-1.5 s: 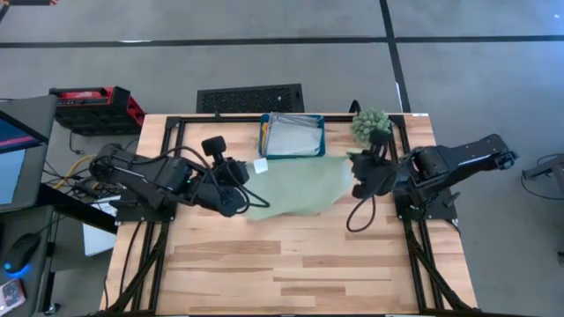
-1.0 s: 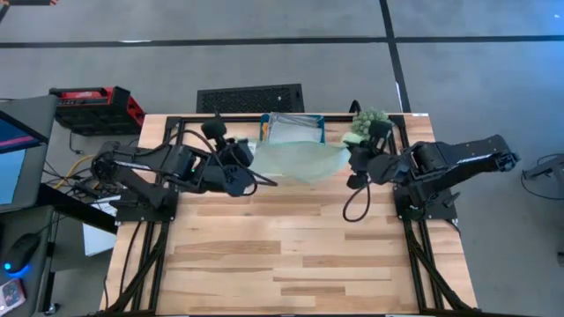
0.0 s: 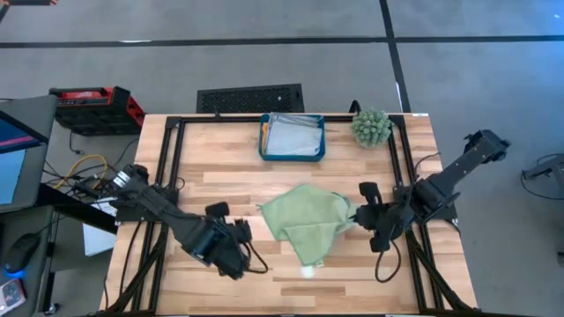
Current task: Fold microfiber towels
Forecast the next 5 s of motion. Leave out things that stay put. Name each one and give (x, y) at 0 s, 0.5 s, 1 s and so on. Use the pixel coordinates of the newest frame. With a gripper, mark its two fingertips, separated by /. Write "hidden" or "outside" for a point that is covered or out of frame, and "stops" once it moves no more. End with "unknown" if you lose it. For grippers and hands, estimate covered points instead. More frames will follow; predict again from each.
robot's left gripper: (233, 235)/(233, 235) (253, 256)/(253, 256) (257, 256)/(257, 256) (261, 254)/(261, 254) (271, 235)/(271, 235) (276, 225)/(276, 225) (282, 229)/(282, 229) (285, 226)/(285, 226) (286, 223)/(286, 223) (285, 227)/(285, 227) (284, 230)/(284, 230)
robot's right gripper: (350, 220)/(350, 219) (355, 230)/(355, 229) (356, 235)/(355, 229) (357, 238)/(354, 226) (356, 238)/(354, 226) (356, 238)/(354, 226) (355, 239)/(353, 228) (351, 243)/(348, 231) (348, 240)/(345, 228) (349, 238)/(345, 222) (367, 250)/(360, 235)

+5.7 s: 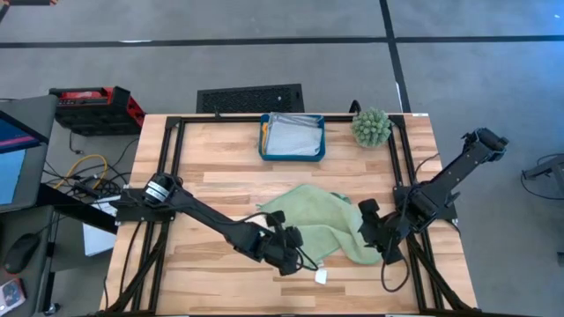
green microfiber towel: (318, 225) (318, 225) (318, 225) (318, 225) (318, 225) (318, 225) (317, 226) (317, 227) (316, 226) (314, 219) (312, 211)
robot's left gripper: (297, 240)/(297, 240) (299, 249)/(299, 250) (306, 263)/(303, 270) (308, 261)/(306, 267) (304, 259)/(303, 265) (299, 262)/(299, 262) (288, 250)/(288, 250) (278, 245)/(278, 245) (277, 248)/(277, 248) (277, 249)/(277, 249) (280, 227)/(280, 227)
robot's right gripper: (365, 247)/(358, 232) (365, 247)/(359, 232) (366, 246)/(359, 232) (366, 246)/(359, 232) (366, 246)/(359, 232) (367, 248)/(360, 234) (365, 258)/(360, 244) (373, 269)/(369, 254) (374, 267)/(372, 253) (373, 261)/(373, 260) (373, 229)/(373, 229)

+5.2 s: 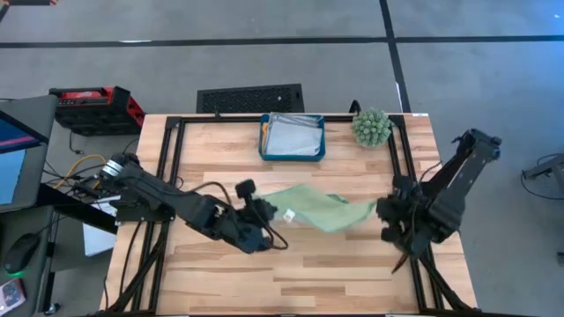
green microfiber towel: (311, 208) (312, 186) (307, 173) (302, 192) (296, 214) (297, 219) (295, 220) (292, 217) (292, 210) (293, 207) (294, 204)
robot's left gripper: (278, 210)/(278, 210) (266, 169)/(266, 169) (257, 139)/(257, 139) (251, 194)/(251, 194) (248, 238)/(248, 238) (246, 249)/(246, 249) (244, 241)/(244, 241) (244, 222)/(244, 222) (243, 207)/(243, 207) (239, 203)/(239, 203) (237, 200)/(238, 200)
robot's right gripper: (377, 204)/(377, 203) (369, 170)/(369, 170) (373, 136)/(373, 136) (366, 187)/(366, 186) (364, 231)/(364, 230) (360, 245)/(360, 244) (354, 229)/(354, 229) (344, 202)/(344, 201) (343, 184)/(343, 184) (338, 181)/(338, 180) (339, 177)/(339, 175)

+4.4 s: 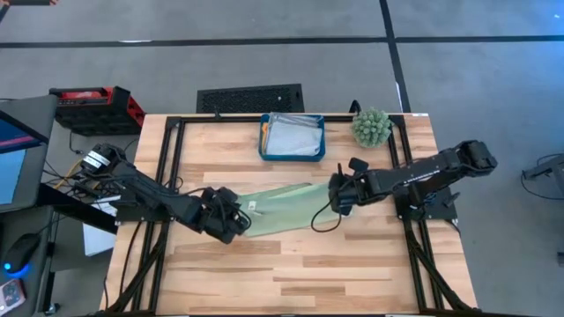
green microfiber towel: (293, 208) (294, 205) (295, 202) (295, 202) (295, 202) (294, 201) (289, 201) (274, 201) (265, 201) (263, 205) (262, 207)
robot's left gripper: (241, 206)/(241, 206) (238, 201)/(238, 201) (235, 195)/(241, 199) (239, 198)/(246, 204) (259, 220)/(261, 229) (260, 225)/(262, 234) (260, 225)/(263, 235) (261, 224)/(264, 233) (246, 216)/(250, 224) (236, 217)/(241, 225) (235, 216)/(240, 225)
robot's right gripper: (339, 182)/(339, 181) (339, 177)/(339, 176) (337, 177)/(340, 171) (336, 195)/(340, 182) (339, 218)/(337, 204) (342, 216)/(340, 204) (336, 204)/(336, 203) (302, 195)/(302, 194) (271, 197)/(271, 196) (256, 205)/(256, 204) (257, 212)/(255, 206)

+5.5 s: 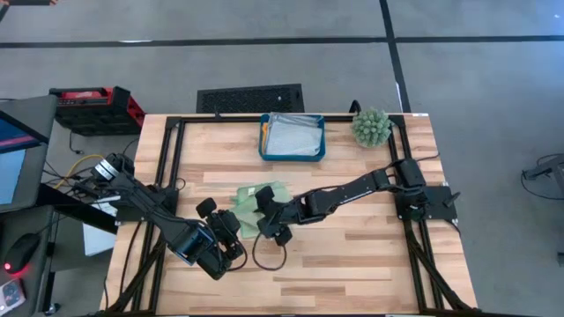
robot's left gripper: (235, 217)/(240, 225) (235, 218)/(240, 226) (236, 217)/(241, 224) (246, 205)/(251, 212) (243, 204)/(247, 210) (245, 204)/(248, 210) (247, 207)/(247, 207) (249, 195)/(249, 195) (250, 185)/(251, 188) (250, 196)/(251, 202) (231, 200)/(233, 207)
robot's right gripper: (259, 223)/(253, 211) (264, 219)/(259, 206) (280, 207)/(278, 193) (283, 221)/(280, 206) (284, 226)/(281, 212) (283, 222)/(280, 208) (282, 217)/(280, 203) stops

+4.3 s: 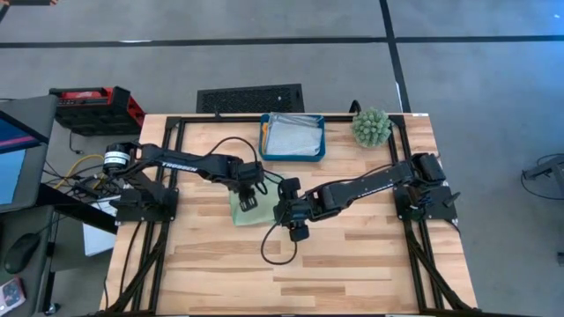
robot's left gripper: (251, 186)/(253, 192) (234, 200)/(236, 206) (236, 199)/(237, 206) (236, 203)/(237, 210) (244, 201)/(245, 208) (252, 201)/(251, 207) (250, 183)/(250, 184) (244, 179)/(244, 180) (232, 175)/(233, 183) (227, 169)/(229, 178) (225, 173)/(229, 181)
robot's right gripper: (282, 216)/(279, 202) (282, 216)/(279, 202) (282, 215)/(279, 201) (282, 215)/(279, 200) (280, 215)/(278, 200) (281, 215)/(278, 200) (281, 215)/(278, 200) (281, 214)/(278, 200) (281, 213)/(278, 199) (286, 206)/(284, 192) (277, 186)/(280, 174)

